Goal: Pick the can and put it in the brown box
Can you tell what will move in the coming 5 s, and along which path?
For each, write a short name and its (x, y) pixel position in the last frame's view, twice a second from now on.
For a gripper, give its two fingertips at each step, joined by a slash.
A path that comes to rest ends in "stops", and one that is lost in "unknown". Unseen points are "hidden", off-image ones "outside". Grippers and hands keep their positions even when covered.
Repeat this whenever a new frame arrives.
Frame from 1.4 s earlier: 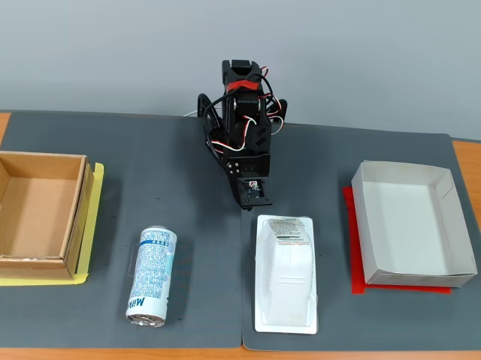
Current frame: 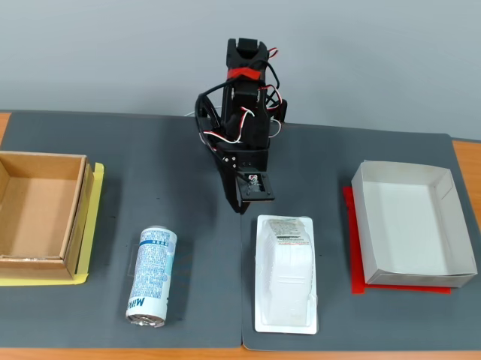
gripper: (239, 215)/(239, 215) (199, 233)/(199, 233) (175, 263)/(158, 259) (179, 259)/(134, 251) (178, 267)/(133, 260) (175, 276)/(131, 268) (171, 279)/(128, 270) (170, 278)/(128, 269) (170, 280)/(142, 274) (166, 281)/(149, 277) (165, 282)/(148, 277)

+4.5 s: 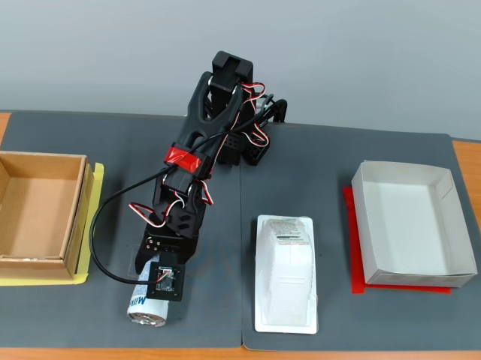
white and blue drink can: (154, 276) (152, 274) (129, 257) (83, 223) (33, 193) (9, 189) (11, 198) (9, 215) stops
gripper: (166, 281)/(149, 277) (165, 282)/(148, 277) (154, 273)/(135, 268) (91, 230)/(72, 222) (31, 184)/(13, 171) (16, 196)/outside (18, 198)/outside (19, 199)/outside (58, 212)/(57, 211) (143, 214)/(143, 214) (214, 210)/(214, 210)

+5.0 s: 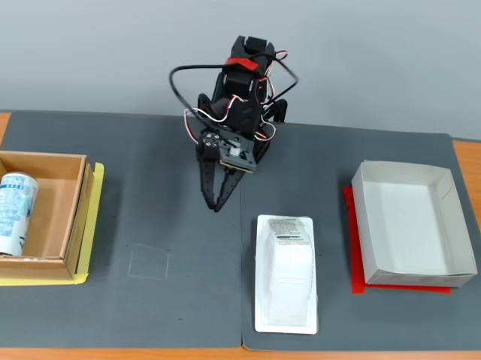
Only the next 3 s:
gripper: (214, 210)/(214, 210) (253, 227)/(252, 227) (250, 227)/(250, 227) (243, 213)/(243, 213) stops

